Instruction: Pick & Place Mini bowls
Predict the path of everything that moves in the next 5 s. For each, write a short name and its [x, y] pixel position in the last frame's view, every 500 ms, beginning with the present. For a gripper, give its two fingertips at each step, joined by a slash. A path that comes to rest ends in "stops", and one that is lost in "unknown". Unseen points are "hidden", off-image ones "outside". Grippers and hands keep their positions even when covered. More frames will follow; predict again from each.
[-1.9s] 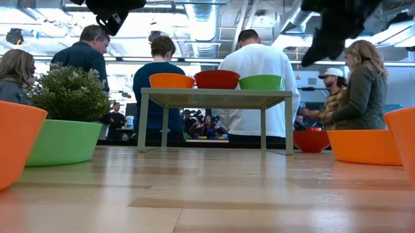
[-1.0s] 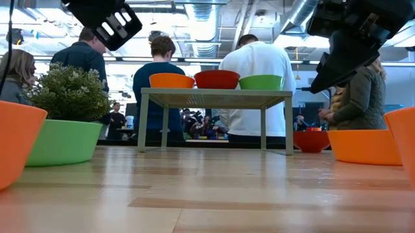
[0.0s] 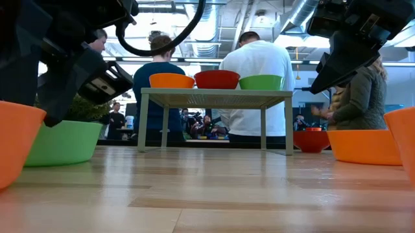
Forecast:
orange mini bowl: [0, 146] [16, 100] [162, 0] [172, 32] [175, 60] [170, 66] [171, 74] [171, 76] stops
robot's left gripper: [50, 123]/[23, 115] [60, 108]/[59, 107] outside [165, 17]/[165, 17] [164, 58]/[164, 58] [157, 64]/[157, 64] [161, 74]/[161, 74] [161, 75]/[163, 73] [161, 56]/[164, 54] [164, 16]/[164, 10] [142, 17]/[139, 9]

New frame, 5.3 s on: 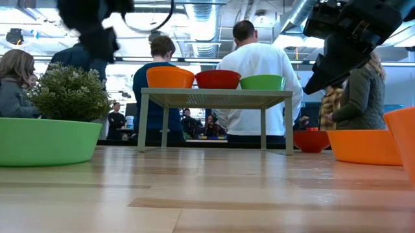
green mini bowl: [40, 142] [40, 142] [42, 142] [87, 115] [115, 88] [117, 91] [123, 93] [128, 88] [148, 98] [204, 59] [252, 38]
robot's left gripper: [112, 63]/[108, 57] [76, 120]/[72, 117] [78, 135]/[76, 133] [104, 114]/[104, 114] [125, 92]/[125, 92] [124, 94]/[124, 94] [126, 101]/[126, 101] [131, 97]/[131, 96] [134, 97]/[135, 91] [137, 94]/[139, 88] [145, 87]/[146, 80]
robot's right gripper: [306, 88]/[305, 91] [301, 82]/[300, 85] [300, 81]/[299, 85] [267, 42]/[266, 46] [240, 9]/[235, 18] [173, 33]/[165, 36] [149, 75]/[139, 74] [148, 84]/[144, 83] [158, 84]/[157, 84] [219, 63]/[219, 63] [258, 19]/[258, 19]

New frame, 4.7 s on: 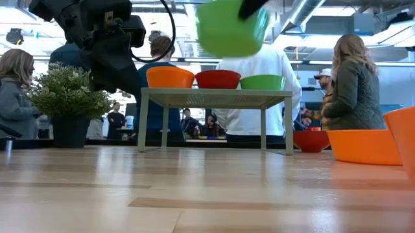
green mini bowl: [232, 27] [265, 45] [265, 67] [265, 68] [265, 68] [265, 74] [266, 78] stops
robot's left gripper: [139, 93]/[140, 86] [145, 87]/[146, 80] [146, 87]/[147, 80] [146, 86]/[147, 80] [146, 87]/[147, 80] [146, 87]/[147, 80] [146, 86]/[147, 79] [147, 85]/[148, 78] [147, 85]/[148, 78] [148, 84]/[149, 78] [142, 81]/[142, 74]
robot's right gripper: [241, 21]/[241, 21] [264, 39]/[264, 39] [260, 63]/[260, 63] [259, 64]/[259, 65] [260, 64]/[260, 64] [264, 77]/[264, 77] [262, 77]/[262, 77] [258, 64]/[257, 65] [255, 32]/[254, 34] [280, 14]/[278, 19] [325, 72]/[323, 76]

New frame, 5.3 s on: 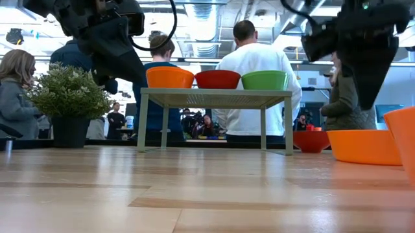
orange mini bowl: [370, 147] [370, 147] [368, 147] [367, 147] [367, 147] [366, 145] [362, 146] [361, 147] [361, 147] [361, 147] [336, 137]
robot's left gripper: [142, 80]/[142, 73] [144, 79]/[144, 71] [145, 78]/[145, 70] [145, 77]/[146, 69] [146, 76]/[147, 68] [147, 75]/[147, 67] [148, 74]/[148, 66] stops
robot's right gripper: [366, 108]/[365, 110] [356, 118]/[357, 119] [355, 131]/[355, 132] [352, 130]/[352, 131] [350, 128]/[350, 130] [347, 125]/[346, 128] [354, 133]/[353, 134] [346, 126]/[344, 127] [344, 126]/[343, 128] [346, 129]/[343, 132] [348, 152]/[345, 152]

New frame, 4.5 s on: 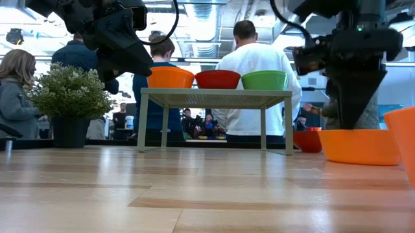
orange mini bowl: [361, 147] [336, 137] [292, 105] [243, 92] [200, 95] [186, 96] [171, 94] [156, 93] [148, 62] [151, 38] [159, 38]
robot's left gripper: [149, 72]/[150, 64] [149, 72]/[150, 64] [159, 46]/[155, 36] [169, 17]/[163, 8] [165, 32]/[151, 20] [163, 82]/[149, 77] [156, 75]/[155, 75] [135, 65]/[135, 65] [127, 27]/[127, 27] [138, 16]/[138, 15] [158, 18]/[157, 18]
robot's right gripper: [346, 129]/[343, 132] [348, 152]/[345, 152] [301, 87]/[300, 87] [266, 89]/[265, 89] [209, 86]/[209, 87] [193, 86]/[193, 87] [189, 82]/[186, 85] [220, 41]/[215, 48] outside [305, 22]/[296, 31] [292, 50]/[287, 56]

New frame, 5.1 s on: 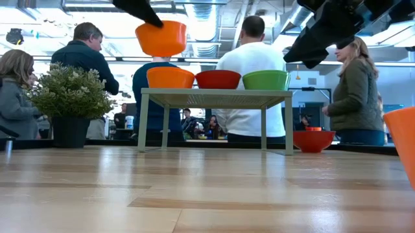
orange mini bowl: [161, 39] [167, 53] [170, 64] [171, 70] [171, 73] stops
orange mini bowl: [414, 150] [414, 150] [414, 150] [414, 150] [414, 150] [414, 150] [414, 150] [414, 150] [414, 149] [414, 141] [403, 135]
robot's left gripper: [161, 25]/[161, 25] [165, 42]/[165, 42] [172, 54]/[172, 54] [173, 59]/[172, 59] [174, 56]/[173, 55] [172, 20]/[169, 16] [125, 56]/[118, 51] [129, 43]/[122, 36] [131, 39]/[124, 31] [132, 38]/[125, 31] [139, 27]/[132, 18]
robot's right gripper: [291, 51]/[285, 57] [282, 58]/[278, 63] [278, 61]/[275, 66] [279, 61]/[276, 66] [279, 60]/[276, 66] [265, 70]/[263, 75] [262, 39]/[257, 47] [314, 20]/[301, 40] [388, 72]/[356, 102] outside [387, 135]/[384, 137]

